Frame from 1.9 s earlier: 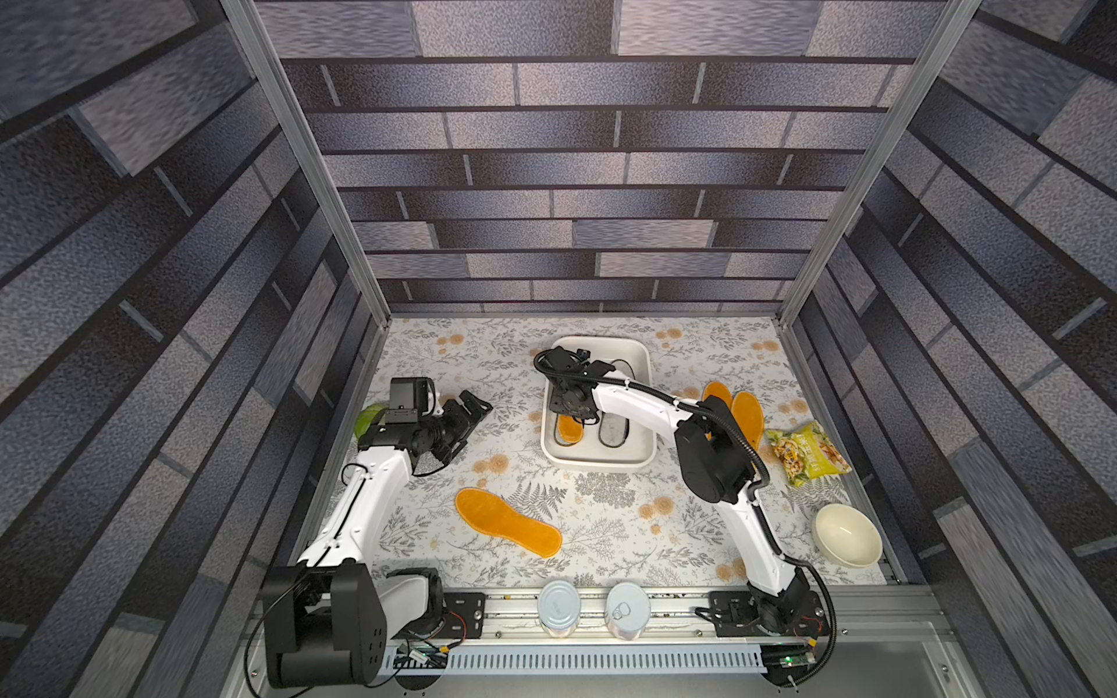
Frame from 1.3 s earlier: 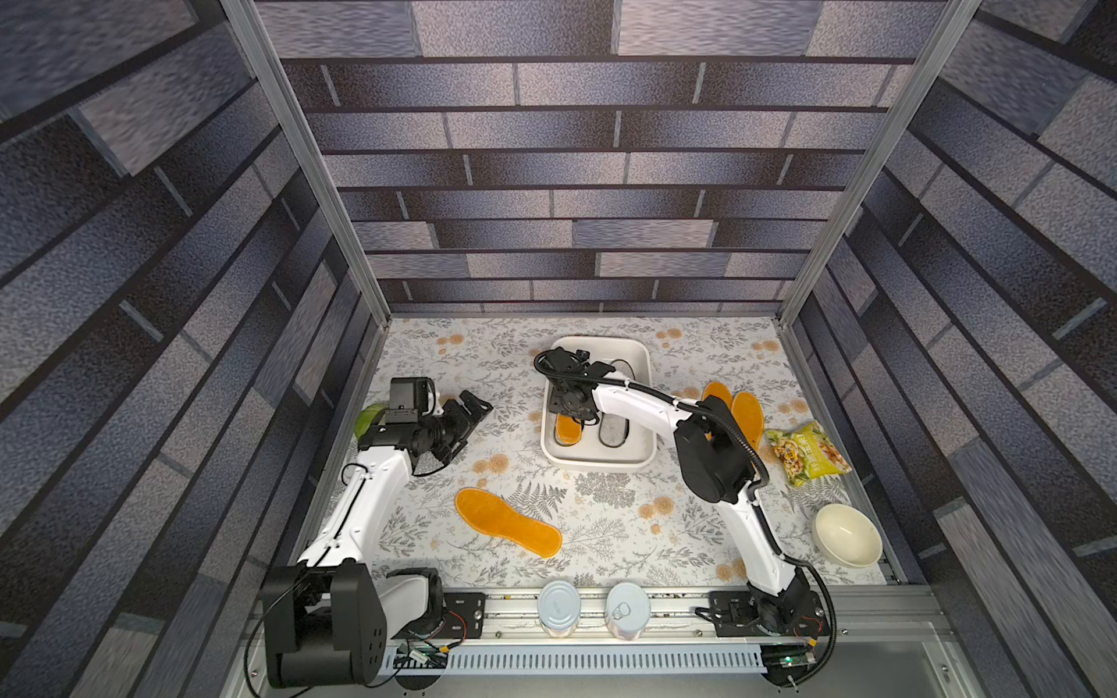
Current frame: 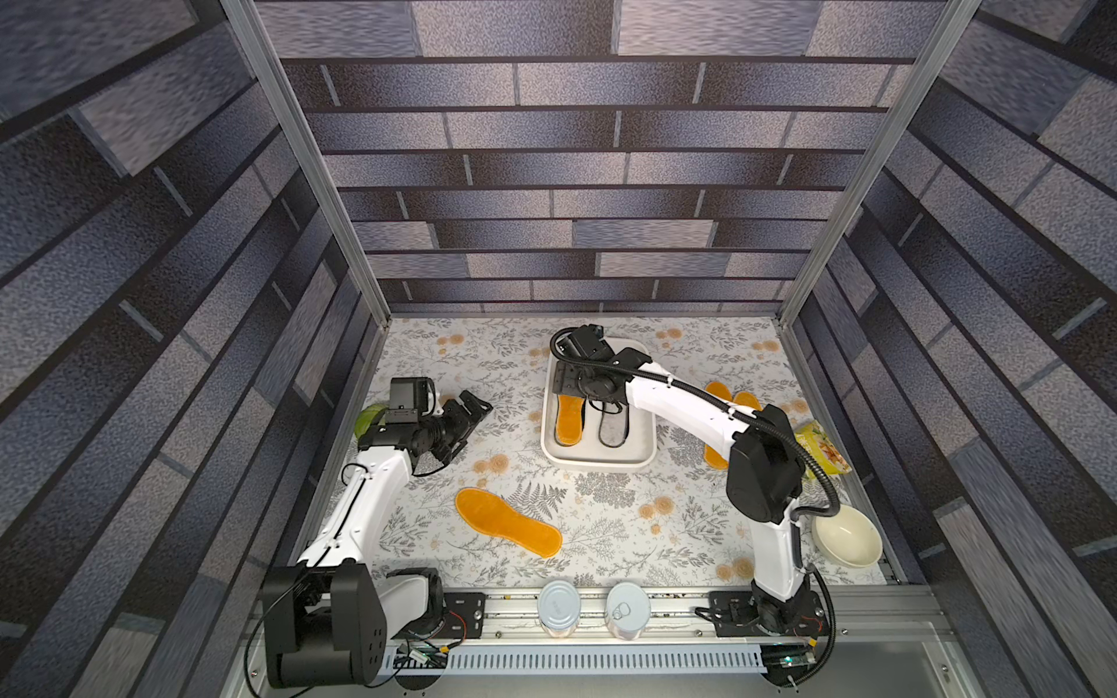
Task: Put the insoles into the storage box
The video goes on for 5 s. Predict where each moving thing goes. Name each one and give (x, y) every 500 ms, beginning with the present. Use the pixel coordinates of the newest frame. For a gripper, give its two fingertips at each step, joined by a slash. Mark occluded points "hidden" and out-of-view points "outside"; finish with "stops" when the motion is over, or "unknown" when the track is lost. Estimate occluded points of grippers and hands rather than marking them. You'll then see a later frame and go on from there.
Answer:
robot's right gripper: (561, 378)/(597, 384) (631, 378)/(670, 385) (698, 420)/(739, 437) (714, 439)/(755, 458) (726, 436)/(763, 455) (730, 433)/(763, 451) (732, 433)/(763, 450) stops

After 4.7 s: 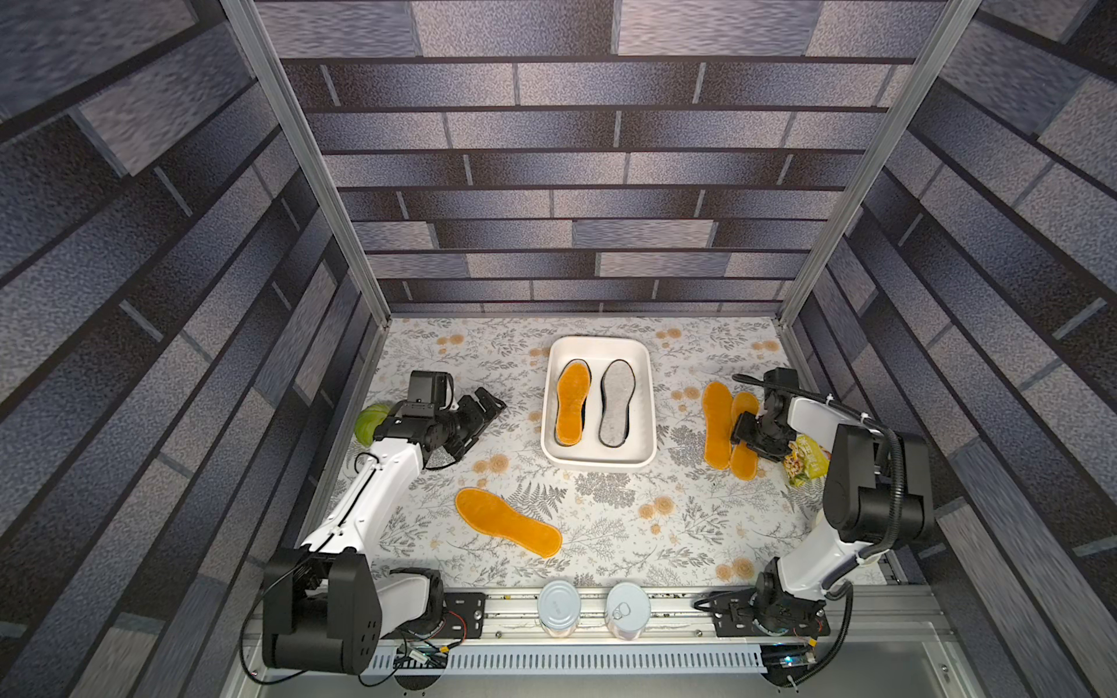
robot's right gripper: (734, 442)/(758, 453) (737, 441)/(760, 451) (739, 441)/(757, 449) (741, 429)/(758, 437) (736, 443)/(748, 450) (739, 434)/(746, 438) (738, 428)/(745, 432) (736, 414)/(746, 421) (720, 429)/(745, 447) (714, 427)/(741, 447) (719, 430)/(734, 442)

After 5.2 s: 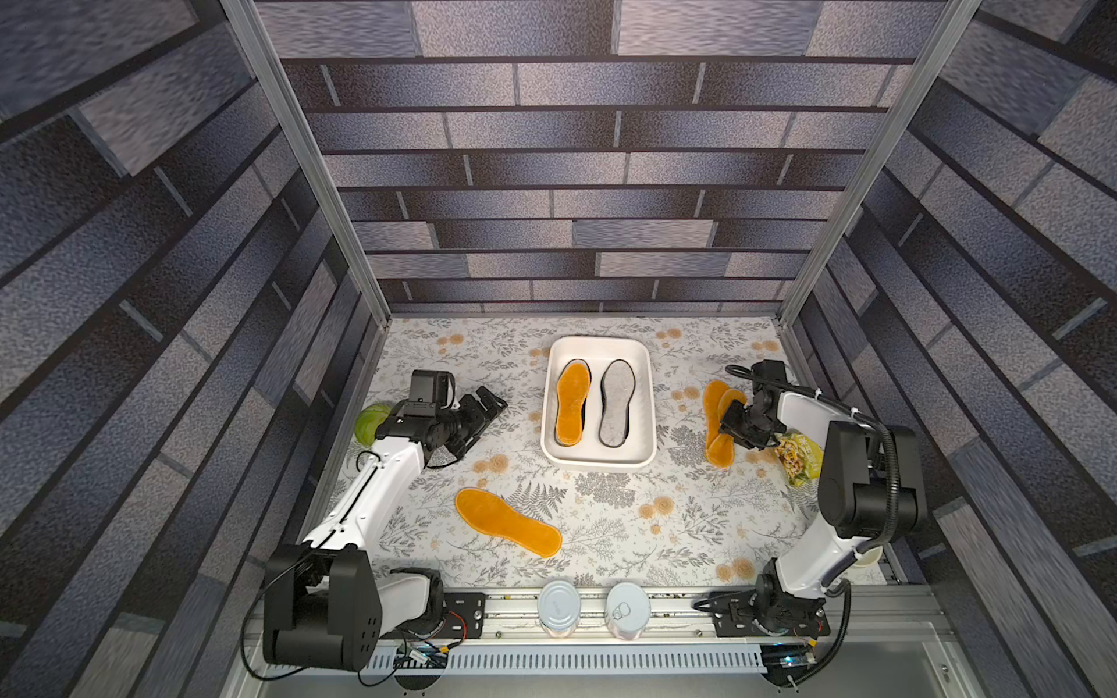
orange insole: (728, 426) (728, 422) (729, 416) (720, 397) (689, 369) (626, 381) (622, 386) (619, 394) stops
robot's right gripper: (721, 431)/(732, 439) (724, 430)/(730, 435) (725, 429)/(729, 432) (728, 407)/(731, 410) (680, 376)/(682, 377) (617, 395)/(620, 396) (615, 399)/(618, 400) (614, 405)/(619, 407) (613, 405)/(620, 408) stops

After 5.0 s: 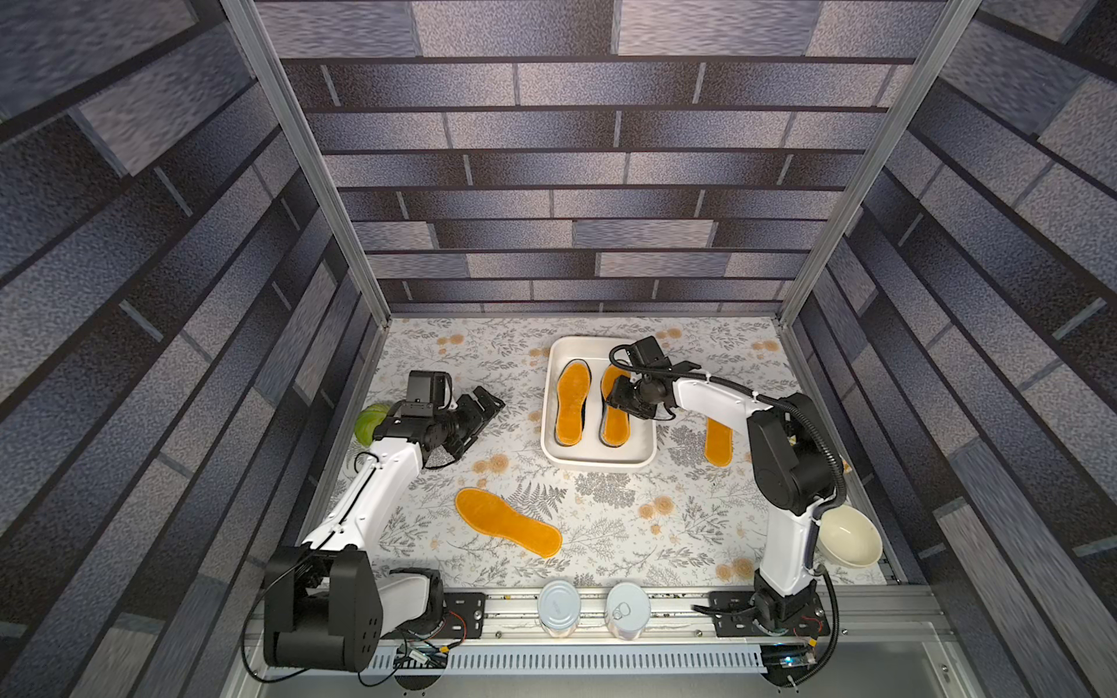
robot's left gripper: (477, 435)/(503, 404) (477, 435)/(503, 404) (477, 435)/(503, 405) (476, 436)/(502, 406) (470, 442)/(496, 410) (460, 448)/(483, 414) (455, 455)/(477, 419) (452, 460)/(474, 423) stops
robot's right gripper: (606, 402)/(624, 409) (602, 403)/(623, 411) (601, 399)/(628, 408) (601, 390)/(627, 394) (570, 417)/(592, 406) (531, 485)/(551, 458) (516, 521)/(534, 488) (510, 541)/(526, 509) (504, 547)/(519, 516) (510, 532)/(519, 513) (511, 524)/(519, 510)

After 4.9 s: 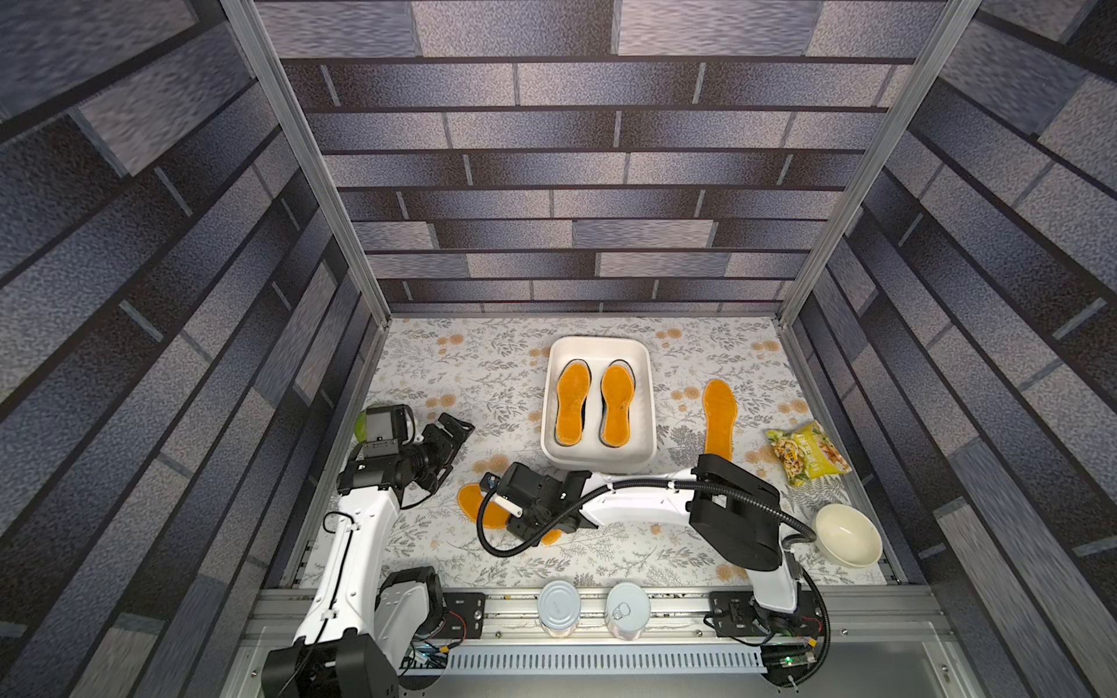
orange insole: (508, 515) (498, 528) (496, 530) (496, 530) (496, 530) (496, 530) (498, 525) (502, 519) (501, 510) (518, 475) (540, 433)
robot's left gripper: (452, 465)/(473, 428) (451, 465)/(472, 428) (451, 466)/(472, 428) (444, 466)/(463, 427) (442, 468)/(461, 429) (442, 470)/(461, 430) (441, 470)/(460, 430) (441, 470)/(460, 430) (441, 470)/(460, 430) (440, 462)/(456, 422) (436, 455)/(451, 415)
robot's right gripper: (511, 527)/(519, 512) (509, 518)/(516, 505) (503, 537)/(520, 507) (494, 547)/(512, 514) (495, 548)/(511, 517) (492, 554)/(508, 519) (498, 538)/(505, 522) (505, 530)/(509, 521) (507, 515)/(510, 510) (505, 502)/(507, 499) (516, 464)/(518, 461)

